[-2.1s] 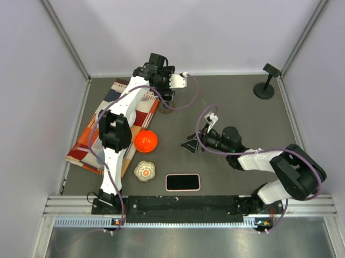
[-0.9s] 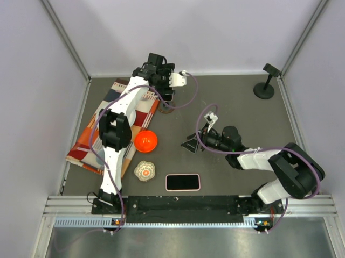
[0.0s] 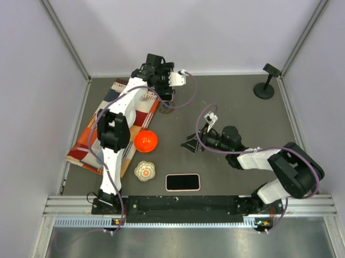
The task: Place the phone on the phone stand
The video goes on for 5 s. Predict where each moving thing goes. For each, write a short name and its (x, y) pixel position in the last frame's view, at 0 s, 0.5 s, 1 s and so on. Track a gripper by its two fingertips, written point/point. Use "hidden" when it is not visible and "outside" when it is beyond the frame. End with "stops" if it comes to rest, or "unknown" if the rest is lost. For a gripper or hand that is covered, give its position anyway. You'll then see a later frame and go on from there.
black phone stand: (266, 82) (266, 82) (266, 82) (266, 82) (266, 82) (266, 82) (266, 82) (266, 82) (262, 83) (252, 85) (229, 101)
robot's left gripper: (164, 72)/(165, 89) (164, 71)/(165, 88) (163, 68)/(165, 85) (160, 59)/(166, 77) (141, 84)/(160, 93) (144, 121)/(158, 125) (148, 129)/(162, 133) (150, 128)/(163, 133) (150, 129)/(164, 134) (148, 128)/(162, 133) (146, 126)/(160, 131)
robot's right gripper: (181, 143)/(187, 137) (181, 143)/(187, 137) (181, 143)/(187, 137) (180, 141)/(186, 136) (187, 126)/(199, 125) (239, 91)/(254, 99) (276, 71)/(286, 80) (274, 76)/(280, 79) (273, 74)/(276, 75) (271, 74)/(271, 74) (241, 87)/(241, 87)

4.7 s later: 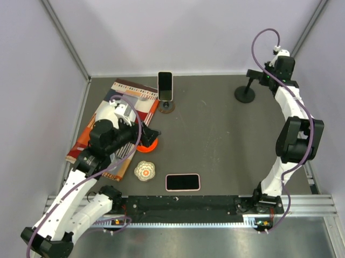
phone in pink case: (183, 182) (183, 182) (183, 182) (183, 182) (183, 182) (183, 182) (183, 182) (183, 182) (183, 182) (184, 177) (190, 155)
black phone stand: (247, 87) (216, 111) (199, 124) (196, 126) stops
robot's left gripper: (146, 127)/(160, 131) (147, 125)/(161, 130) (152, 124)/(164, 129) (153, 126)/(165, 131) (150, 126)/(163, 131) (123, 124)/(140, 124) (114, 125)/(131, 123) (114, 126)/(131, 123) (115, 126)/(132, 124) (117, 126)/(135, 124) (139, 127)/(154, 127)
robot's right gripper: (259, 78)/(259, 78) (228, 96)/(228, 96) (205, 117)/(205, 117) (201, 118)/(207, 117) (202, 129)/(219, 122) (185, 184)/(189, 165) (182, 189)/(183, 170) (181, 190)/(182, 171) (181, 188)/(181, 175) (181, 181)/(183, 169) (188, 151)/(198, 143)

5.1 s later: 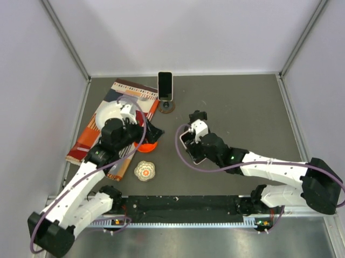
phone in pink case: (192, 147) (189, 146) (187, 146) (187, 145) (179, 149) (174, 155) (181, 161) (184, 159) (192, 144) (193, 134) (194, 136)
robot's left gripper: (150, 130)/(163, 131) (173, 136)/(183, 141) (174, 137)/(182, 139) (183, 136)/(184, 137) (174, 139)/(174, 139) (172, 149)/(173, 150) (180, 152)/(181, 153) (174, 134)/(180, 148) (182, 143)/(185, 155) (182, 142)/(185, 152) (184, 142)/(186, 150)
robot's right gripper: (188, 148)/(199, 141) (184, 146)/(194, 141) (182, 146)/(191, 140) (182, 146)/(191, 141) (176, 153)/(186, 141) (184, 163)/(189, 149) (178, 162)/(178, 160) (184, 155)/(184, 155) (190, 143)/(190, 142) (192, 132)/(192, 132) (194, 133)/(194, 133)

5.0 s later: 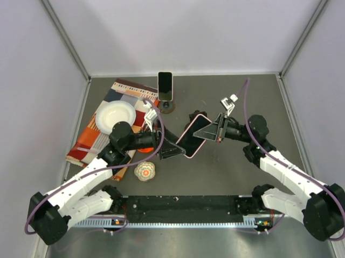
phone in pink case: (194, 136) (199, 129) (198, 128) (193, 143) (190, 158) (189, 160) (190, 142) (193, 130) (195, 129) (194, 130) (190, 147)
robot's left gripper: (184, 143)/(186, 151) (184, 135)/(186, 139) (192, 138)/(192, 138) (183, 146)/(183, 147) (178, 161)/(178, 163) (178, 161)/(178, 163) (171, 135)/(179, 144) (183, 139)/(187, 144) (194, 144)/(195, 147) (198, 146)/(198, 146) (186, 159)/(186, 160)
robot's right gripper: (194, 133)/(194, 133) (199, 126)/(199, 126) (198, 126)/(198, 126) (195, 137)/(203, 129) (191, 160)/(191, 151) (186, 158)/(186, 158) (189, 140)/(190, 139) (194, 127)/(194, 127) (196, 126)/(196, 126) (195, 127)/(195, 127) (195, 135)/(203, 125)

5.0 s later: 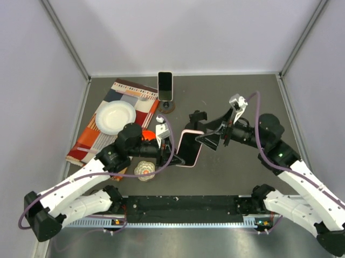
phone in pink case: (189, 148) (187, 157) (187, 158) (187, 159) (187, 162) (188, 166) (187, 166) (186, 166) (209, 148) (241, 134) (237, 137)
robot's left gripper: (185, 160)/(185, 161) (181, 167)/(181, 169) (182, 168)/(182, 169) (182, 170)/(182, 171) (181, 172)/(181, 174) (179, 176)/(179, 177) (179, 176)/(179, 178) (178, 176)/(178, 178) (172, 144)/(178, 155) (179, 120)/(187, 122) (188, 115)/(195, 117)
robot's right gripper: (196, 137)/(203, 125) (195, 153)/(195, 144) (189, 153)/(189, 150) (189, 153)/(189, 152) (190, 158)/(190, 151) (192, 158)/(191, 153) (189, 163)/(189, 160) (188, 161)/(188, 160) (206, 150)/(206, 148) (245, 131)/(246, 130) (240, 135)/(241, 134)

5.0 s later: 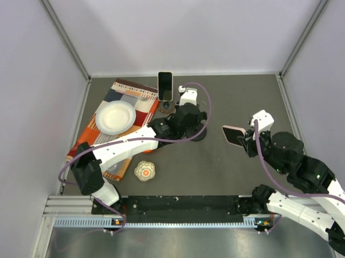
phone in pink case: (237, 137) (234, 139) (232, 140) (217, 143) (194, 146) (184, 146) (183, 144) (183, 144) (182, 145) (183, 140) (183, 139)
black phone stand: (196, 126) (196, 126) (196, 126) (197, 133) (197, 145) (197, 152) (196, 153) (195, 152) (192, 150) (185, 141) (183, 140)
robot's left gripper: (188, 116)/(195, 117) (188, 117)/(194, 118) (189, 118)/(193, 119) (187, 124)/(187, 124) (189, 134)/(189, 134) (187, 137)/(187, 137) (187, 139)/(187, 139) (185, 137)/(185, 137) (180, 135)/(180, 135) (173, 130)/(173, 130) (172, 132)/(172, 132)
robot's right gripper: (239, 135)/(240, 134) (237, 137)/(238, 136) (236, 138)/(237, 137) (223, 145)/(224, 143) (195, 152)/(195, 150) (187, 144)/(187, 142) (188, 142)/(187, 140) (188, 142)/(187, 141) (187, 142)/(187, 140) (188, 136)/(188, 135) (188, 135)/(189, 134)

